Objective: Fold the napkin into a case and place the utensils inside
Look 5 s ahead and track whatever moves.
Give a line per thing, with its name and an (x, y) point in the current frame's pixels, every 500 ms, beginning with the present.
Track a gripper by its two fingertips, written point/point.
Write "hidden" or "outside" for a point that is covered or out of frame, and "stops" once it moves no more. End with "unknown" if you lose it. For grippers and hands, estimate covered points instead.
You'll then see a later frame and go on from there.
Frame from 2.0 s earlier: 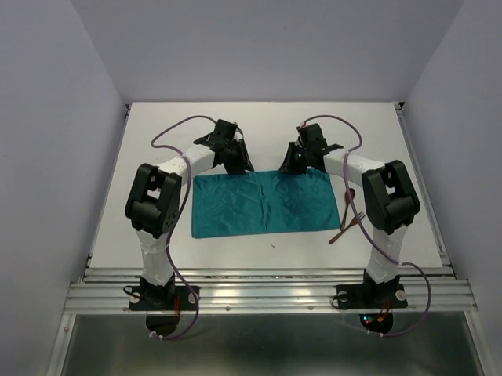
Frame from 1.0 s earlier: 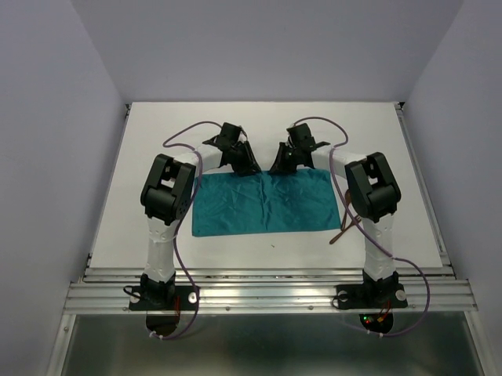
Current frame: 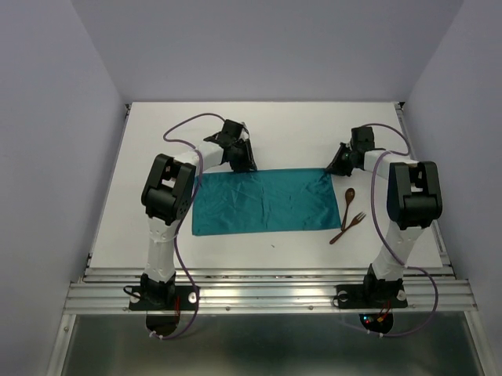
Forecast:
robot's left gripper: (247, 170)/(255, 168) (234, 167)/(242, 165) (205, 170)/(214, 167) (208, 175)/(217, 172) (201, 177)/(210, 173) (198, 174)/(207, 170) (196, 172)/(207, 168) (190, 191)/(205, 185) (190, 205)/(206, 198) (191, 204)/(201, 200) (189, 204)/(199, 199)
robot's right gripper: (325, 169)/(327, 170) (329, 169)/(330, 170) (329, 169)/(330, 170) (328, 169)/(329, 169) (328, 169)/(329, 169) (329, 168)/(338, 172) (332, 187)/(343, 192) (328, 192)/(331, 193) (326, 190)/(328, 191) stops

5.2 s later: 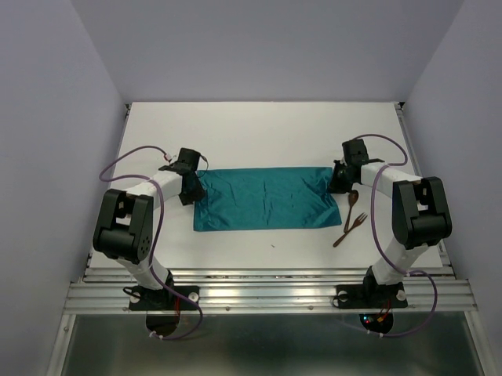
robot's left gripper: (191, 202)/(200, 199) (207, 198)/(207, 198) (198, 198)/(198, 198) (189, 201)/(203, 194) (184, 205)/(199, 198) (185, 204)/(194, 198) (193, 198)/(193, 198) (190, 199)/(190, 199) (190, 186)/(190, 186) (193, 181)/(193, 181) (229, 158)/(229, 158)
robot's right gripper: (325, 190)/(326, 190) (325, 190)/(326, 190) (319, 188)/(321, 189) (317, 188)/(319, 189) (317, 188)/(319, 189) (317, 188)/(319, 189) (317, 188)/(319, 189) (314, 186)/(327, 190) (320, 191)/(330, 194) (315, 196)/(316, 196) (299, 196)/(300, 196)

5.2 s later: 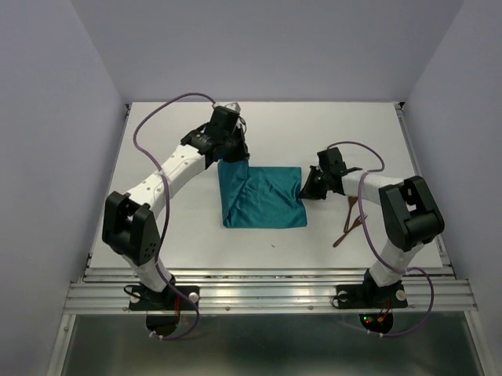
teal cloth napkin: (260, 196) (265, 197) (267, 197) stops
robot's left gripper: (248, 156)/(248, 156) (274, 180)/(274, 180) (284, 177)/(284, 177) (290, 179)/(290, 179) (293, 176)/(293, 176) (290, 184)/(296, 183) (282, 177)/(300, 176) (242, 180)/(257, 175) (244, 189)/(257, 185) stops
robot's right gripper: (297, 195)/(298, 195) (296, 195)/(296, 195) (296, 195)/(296, 195) (295, 195)/(295, 195) (295, 195)/(295, 195) (295, 195)/(296, 195) (311, 192)/(314, 193) (279, 182)/(282, 182) (265, 194)/(268, 194) (282, 207)/(285, 207) (303, 209)/(306, 209)

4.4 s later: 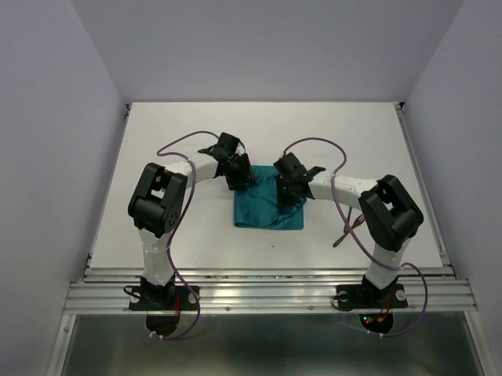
robot's left gripper: (245, 189)/(256, 184) (244, 189)/(256, 184) (243, 178)/(255, 176) (239, 212)/(250, 211) (246, 205)/(256, 204) (245, 221)/(248, 221) (244, 212)/(247, 212) (239, 219)/(242, 219) (237, 212)/(239, 212) (234, 223)/(236, 223) (241, 180)/(244, 180)
robot's right gripper: (277, 204)/(280, 204) (302, 214)/(305, 215) (297, 166)/(300, 167) (300, 163)/(302, 163) (301, 155)/(303, 156) (299, 174)/(301, 174) (299, 170)/(301, 171) (297, 198)/(300, 198) (292, 206)/(295, 206) (295, 222)/(298, 222) (305, 180)/(309, 180)

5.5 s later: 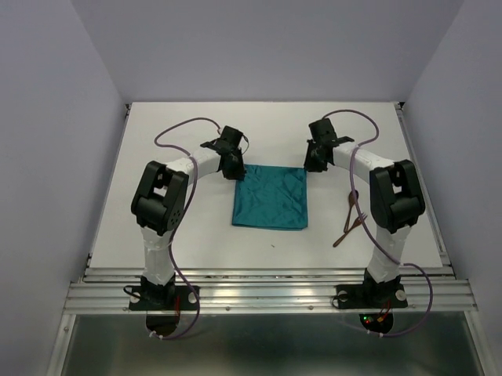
robot's left gripper: (241, 178)/(243, 177) (241, 178)/(244, 178) (241, 165)/(244, 164) (241, 170)/(244, 170) (240, 172)/(243, 171) (237, 149)/(243, 148) (240, 201)/(244, 201) (242, 217)/(246, 217) (237, 217)/(240, 217) (235, 223)/(239, 223) (233, 213)/(239, 213)
robot's right gripper: (305, 168)/(308, 168) (303, 168)/(305, 168) (302, 160)/(304, 160) (297, 159)/(299, 159) (290, 168)/(293, 169) (296, 163)/(299, 164) (300, 207)/(304, 208) (299, 220)/(303, 221) (299, 222)/(303, 222) (305, 217)/(310, 218) (304, 219)/(310, 220)

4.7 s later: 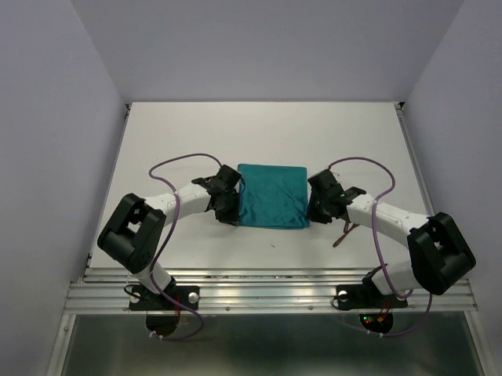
robot's left gripper: (235, 224)/(239, 224) (234, 199)/(241, 199) (228, 196)/(235, 196) (228, 197)/(236, 197) (228, 198)/(235, 198) (228, 196)/(234, 194) (223, 189)/(230, 187) stops
robot's right gripper: (306, 216)/(311, 217) (304, 220)/(309, 221) (304, 222)/(309, 223) (307, 223)/(307, 223) (308, 219)/(308, 219) (295, 198)/(295, 198) (272, 170)/(272, 170) (263, 165)/(263, 165) (255, 163)/(255, 163) (252, 165)/(252, 165) (248, 165)/(250, 165)

